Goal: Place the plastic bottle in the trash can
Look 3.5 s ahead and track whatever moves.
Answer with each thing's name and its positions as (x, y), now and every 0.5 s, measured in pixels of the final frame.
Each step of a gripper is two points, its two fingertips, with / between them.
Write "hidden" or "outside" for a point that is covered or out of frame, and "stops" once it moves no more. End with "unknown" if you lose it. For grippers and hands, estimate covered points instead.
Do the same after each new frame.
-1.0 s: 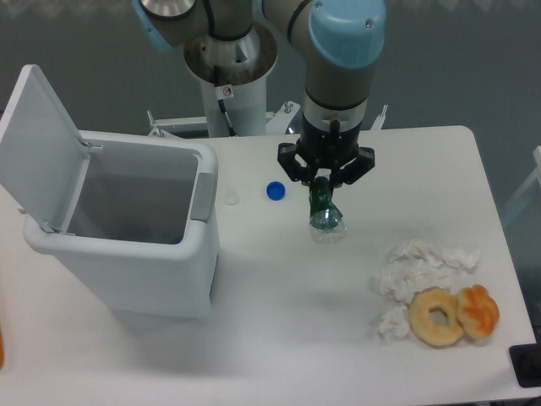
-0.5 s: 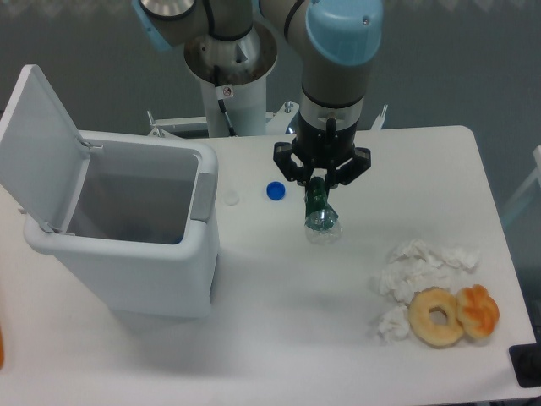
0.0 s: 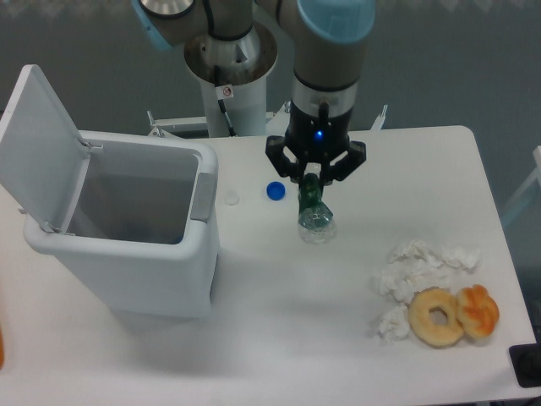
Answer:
clear plastic bottle with green label: (314, 208) (254, 186) (168, 189) (132, 204) (156, 217) (172, 237) stops
gripper: (316, 196)/(313, 196) (258, 176)/(254, 176) (176, 179)/(167, 177) (119, 197)/(105, 194) (146, 201)/(79, 190) (157, 198)/(88, 185) (308, 196)/(241, 194) (381, 213)/(324, 202)

